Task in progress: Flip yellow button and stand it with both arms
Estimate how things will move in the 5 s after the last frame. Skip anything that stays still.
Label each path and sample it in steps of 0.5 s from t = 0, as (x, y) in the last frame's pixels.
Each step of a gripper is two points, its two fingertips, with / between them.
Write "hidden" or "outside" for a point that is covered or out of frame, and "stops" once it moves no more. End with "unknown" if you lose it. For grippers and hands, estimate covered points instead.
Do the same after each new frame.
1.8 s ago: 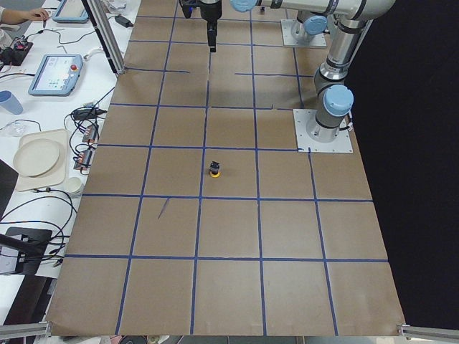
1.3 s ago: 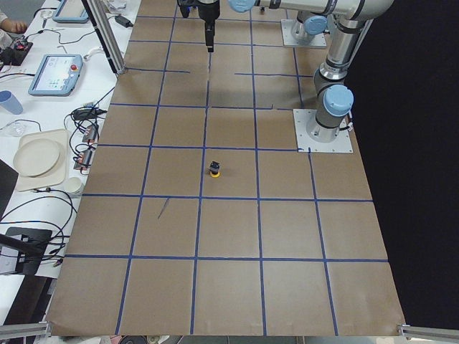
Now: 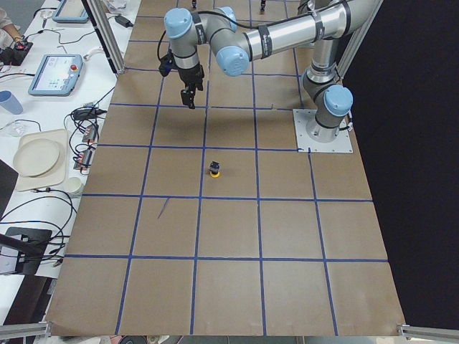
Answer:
yellow and black push button: (214, 169) (214, 169) (214, 169) (214, 169) (214, 169) (214, 169) (214, 169) (213, 160) (215, 139) (229, 83) (243, 26)
robot's left gripper: (194, 109)/(201, 93) (196, 142)/(206, 125) (207, 166)/(217, 150) (214, 175)/(223, 158) (215, 174)/(223, 159) (214, 173)/(222, 160) (215, 172)/(220, 162) (214, 170)/(218, 165) (215, 142)/(219, 137) (233, 92)/(236, 85) (242, 41)/(245, 34)

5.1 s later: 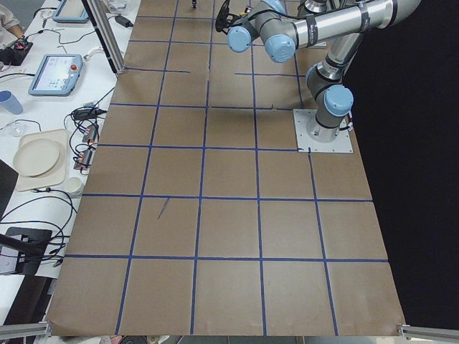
robot's left gripper: (243, 29)/(245, 21) (240, 1)/outside outside outside outside outside outside outside outside outside outside

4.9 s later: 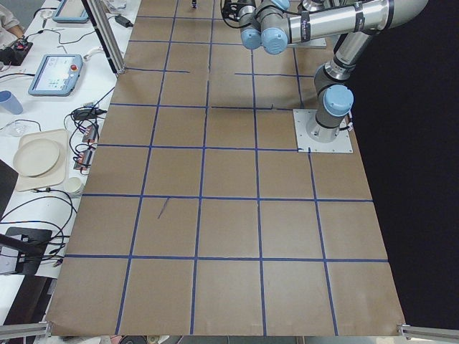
robot's left gripper: outside (241, 2)/outside (242, 26)/(245, 4) (235, 50)/(235, 28) (223, 57)/(223, 38) (213, 57)/(215, 43) (211, 62)/(211, 47) stops
robot's right gripper: outside outside outside outside outside outside outside outside outside (223, 2)/outside (225, 3)/outside

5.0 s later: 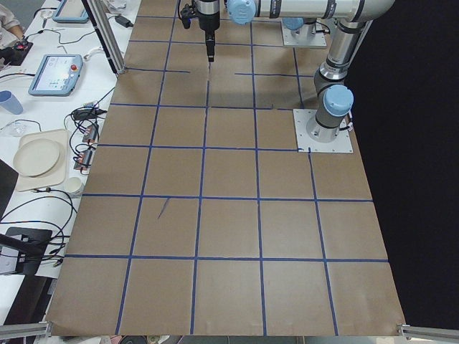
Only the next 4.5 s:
robot's right gripper: (225, 3)/outside (227, 4)/outside (228, 2)/outside (230, 4)/outside (229, 4)/outside outside outside outside outside outside

